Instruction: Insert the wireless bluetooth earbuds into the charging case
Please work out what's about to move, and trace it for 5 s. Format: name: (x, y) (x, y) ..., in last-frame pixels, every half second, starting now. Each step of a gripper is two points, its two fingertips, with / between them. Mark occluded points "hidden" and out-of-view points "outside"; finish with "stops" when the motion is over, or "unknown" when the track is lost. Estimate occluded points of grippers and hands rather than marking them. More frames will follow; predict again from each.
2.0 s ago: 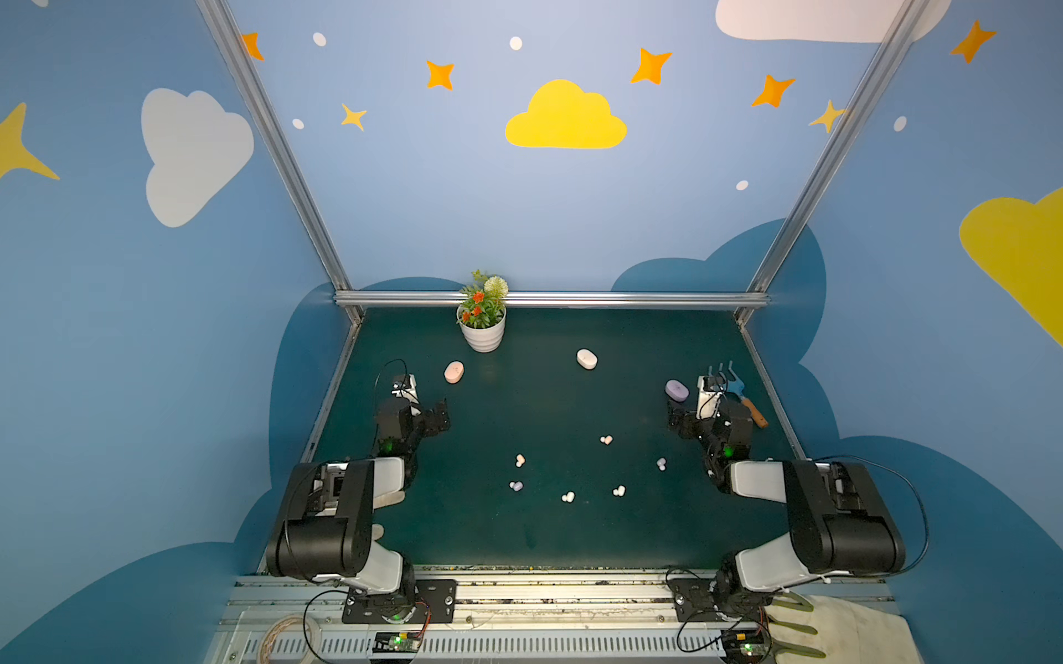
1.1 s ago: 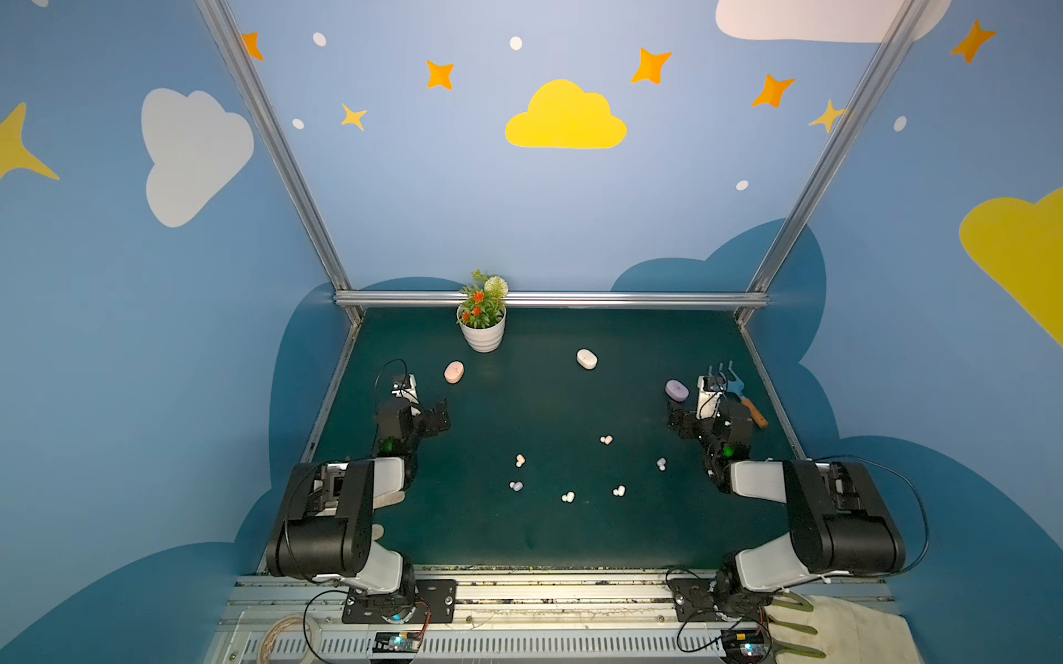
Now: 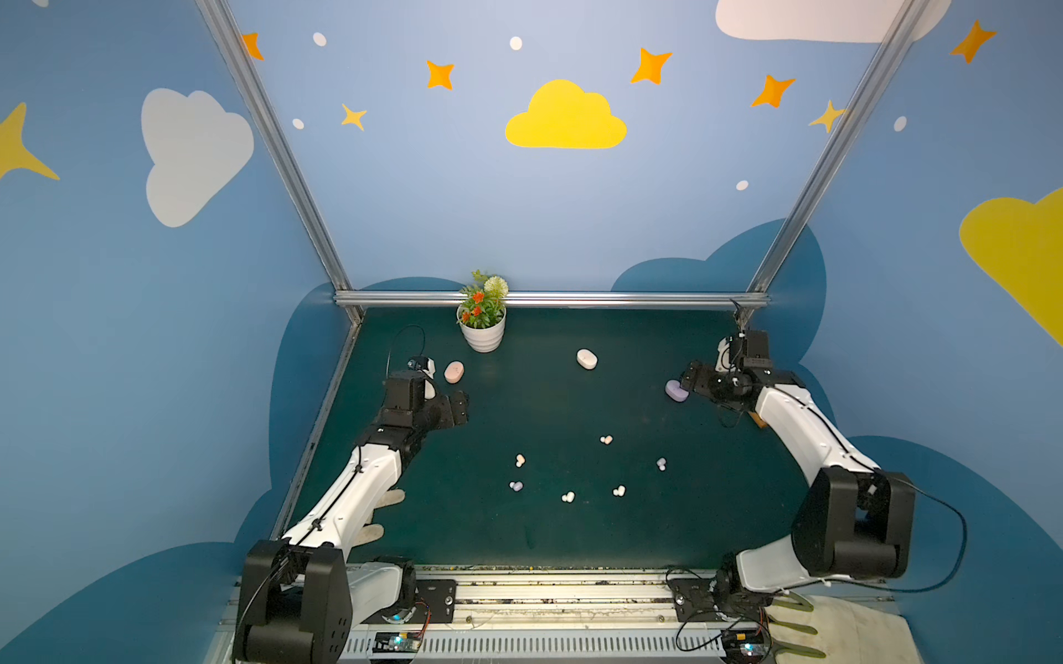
purple charging case: (676, 390) (676, 390) (676, 390) (676, 390) (676, 391) (659, 397) (612, 409) (587, 420) stops
left gripper: (467, 395)/(467, 420) (492, 400)/(487, 427) (497, 402)/(490, 428) (497, 402)/(490, 428) (500, 404)/(493, 431) (522, 418)/(508, 442) (557, 437)/(537, 457) (580, 444)/(555, 462) (588, 439)/(573, 459) (590, 435)/(584, 453) (590, 433)/(586, 446)
right gripper: (681, 387)/(691, 364) (688, 383)/(671, 364) (693, 395)/(664, 370) (688, 403)/(664, 380) (685, 403)/(666, 382) (668, 407)/(648, 388) (610, 417)/(601, 401) (580, 429)/(577, 414) stops

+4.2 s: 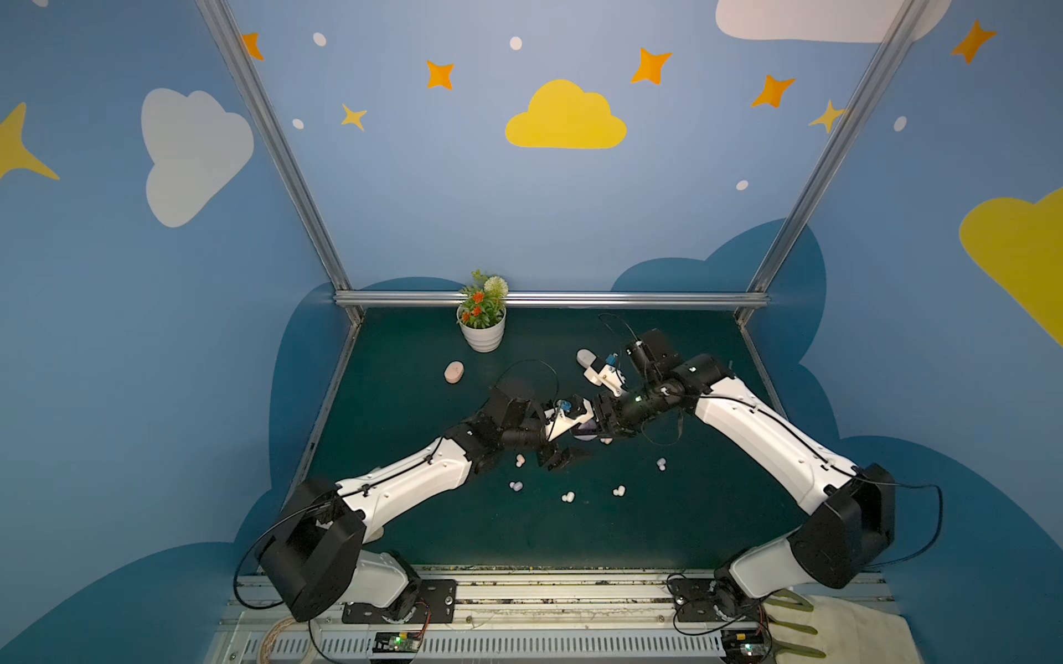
right gripper: (578, 435)/(576, 420) (578, 435)/(576, 420) (579, 436)/(578, 419) (590, 437)/(589, 413) (601, 439)/(599, 413) (597, 453)/(595, 434) (594, 462)/(591, 450) (597, 449)/(594, 437) (602, 442)/(600, 428) (617, 439)/(618, 422) (650, 446)/(644, 426)

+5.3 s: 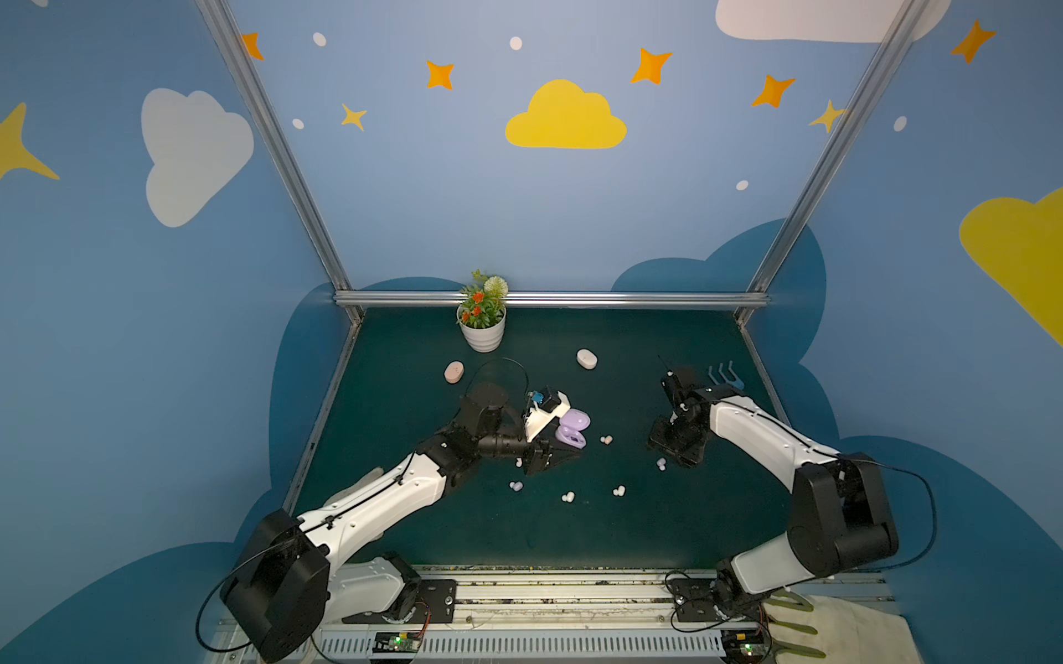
purple charging case: (571, 428) (571, 428) (571, 428) (571, 428) (576, 421) (592, 422) (601, 422) stops
purple earbud: (661, 463) (661, 463) (661, 463) (664, 465) (653, 452) (637, 422) (625, 428) (616, 430) (612, 433) stops
left gripper: (581, 443)/(575, 455) (581, 443)/(575, 455) (581, 443)/(575, 455) (581, 443)/(575, 455) (586, 436)/(582, 448) (603, 437)/(600, 447) (611, 437)/(607, 449) stops
right gripper: (671, 461)/(649, 443) (671, 466)/(649, 452) (668, 466)/(653, 455) (668, 465)/(659, 461) (656, 452)/(649, 447) (637, 421)/(634, 415) (624, 427)/(622, 421) (614, 430)/(613, 425) stops

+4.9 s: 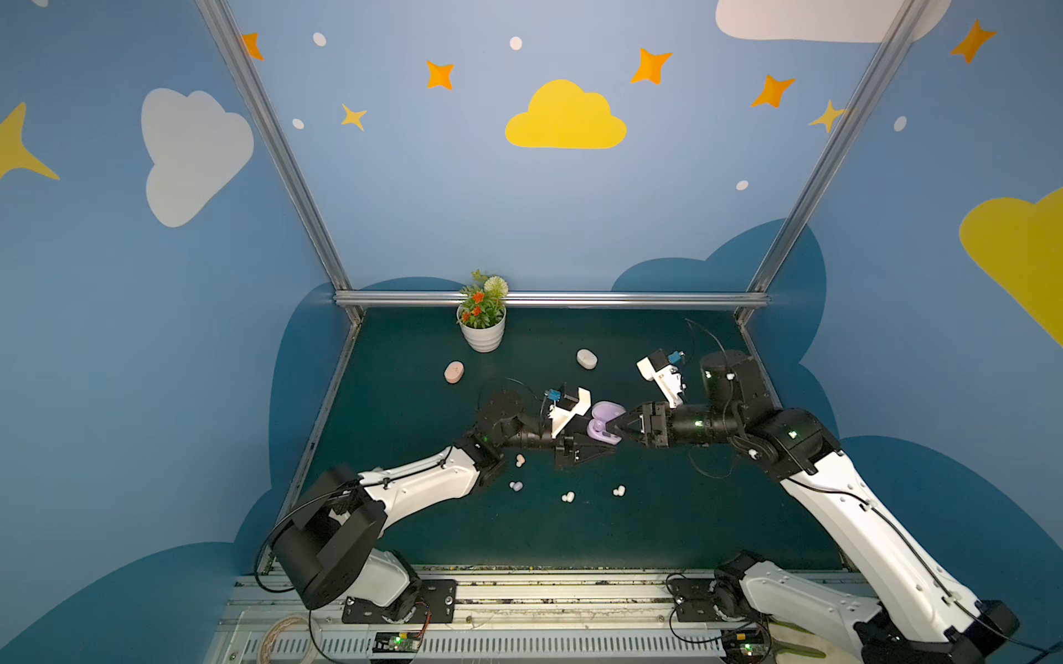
purple charging case: (606, 423) (593, 413) (531, 380) (505, 364) (486, 352) (484, 352) (482, 352) (482, 352) (477, 349) (469, 344) (463, 340)
purple earbud: (610, 433) (598, 423) (538, 388) (511, 372) (494, 361) (492, 360) (490, 360) (490, 360) (485, 357) (477, 351) (472, 347)
left gripper: (615, 440)/(611, 452) (605, 428)/(605, 440) (545, 392)/(546, 402) (517, 374)/(519, 384) (499, 362)/(502, 372) (497, 362)/(500, 372) (495, 362)/(499, 372) (495, 362)/(498, 372) (491, 359)/(495, 368) (483, 352)/(488, 361) (478, 349)/(483, 357)
right gripper: (608, 432)/(606, 422) (613, 442)/(611, 427) (575, 493)/(573, 480) (537, 497)/(530, 485) (514, 499)/(504, 487) (507, 497)/(498, 484) (498, 494)/(490, 482) (498, 496)/(489, 486) (497, 497)/(488, 487) (494, 494)/(485, 486) (489, 492)/(479, 484)

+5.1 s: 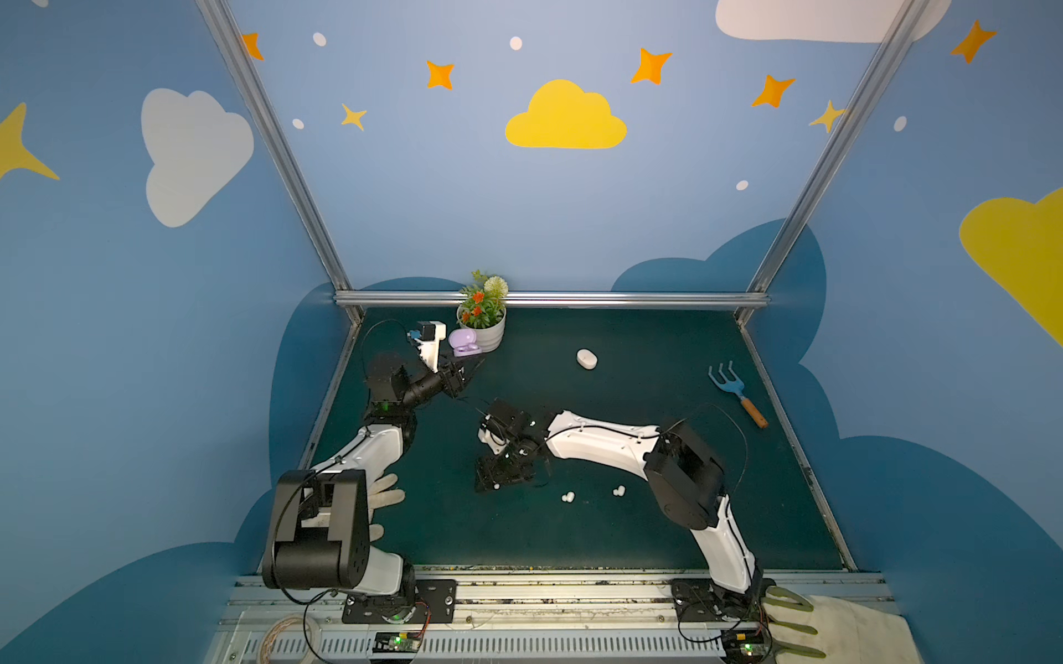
purple charging case: (463, 340) (462, 340) (460, 340) (460, 340) (460, 339) (461, 339) (472, 345) (502, 362) (536, 385) (555, 397) (558, 397)
purple earbud: (472, 347) (471, 346) (468, 345) (468, 345) (468, 344) (470, 345) (480, 352) (509, 370) (543, 395) (560, 407) (563, 408)
purple earbud: (497, 485) (494, 483) (495, 485) (495, 484) (496, 483) (502, 483) (521, 476) (548, 446) (563, 412) (556, 400) (548, 400)
left gripper: (478, 349)/(483, 357) (477, 348)/(482, 356) (475, 347)/(480, 355) (475, 346)/(480, 355) (475, 345)/(480, 354) (476, 346)/(481, 355) (487, 354)/(492, 362) (515, 372)/(518, 383) (548, 400)/(549, 411) (564, 412)/(563, 423) (566, 412)/(565, 424)
right gripper: (488, 491)/(477, 483) (495, 486)/(480, 482) (499, 486)/(486, 483) (500, 486)/(489, 483) (500, 485)/(492, 483) (505, 484)/(497, 482) (524, 477)/(516, 474) (551, 447)/(545, 443) (564, 413)/(561, 407) (556, 400)/(554, 395) (546, 401)/(545, 396)

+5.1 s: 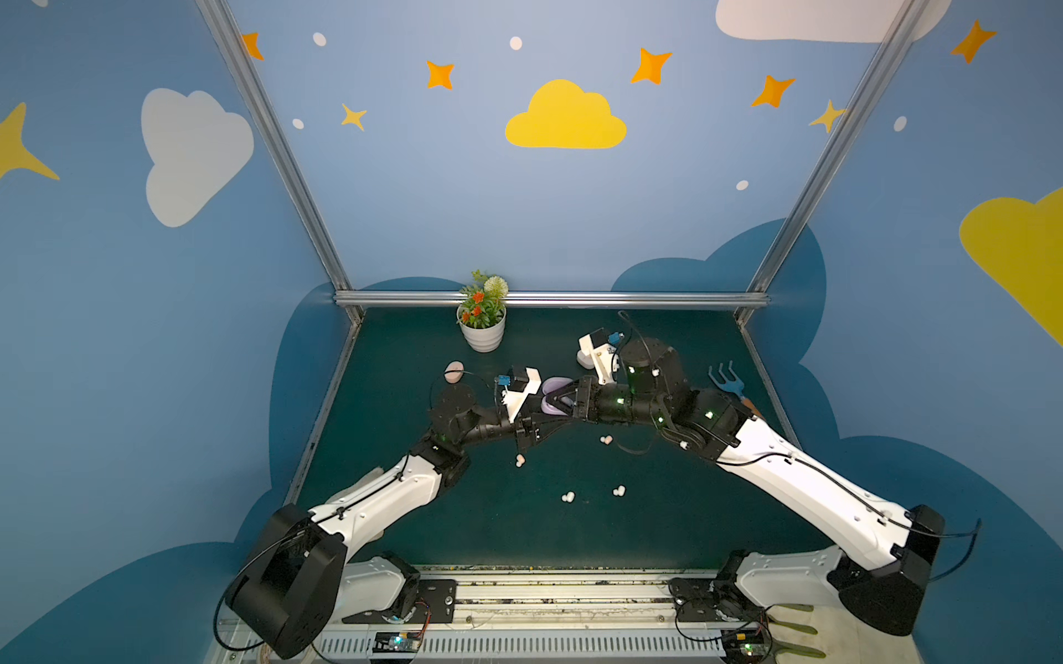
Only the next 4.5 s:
purple charging case: (558, 397) (557, 397) (556, 398) (556, 397) (556, 397) (556, 401) (555, 405) (555, 405) (554, 405) (589, 407)
left gripper: (566, 412)/(565, 423) (565, 412)/(563, 423) (565, 413)/(563, 425) (565, 412)/(563, 423) (565, 412)/(563, 423) (565, 412)/(563, 424) (565, 413)/(563, 425) (564, 413)/(563, 425) (563, 411)/(562, 427) (560, 416)/(541, 442)
right gripper: (545, 402)/(543, 397) (543, 402)/(542, 397) (545, 402)/(544, 397) (557, 398)/(555, 389) (573, 370)/(571, 362) (552, 381)/(549, 373) (549, 401)/(546, 391) (548, 407)/(546, 391) (546, 410)/(543, 395) (581, 414)/(576, 399)

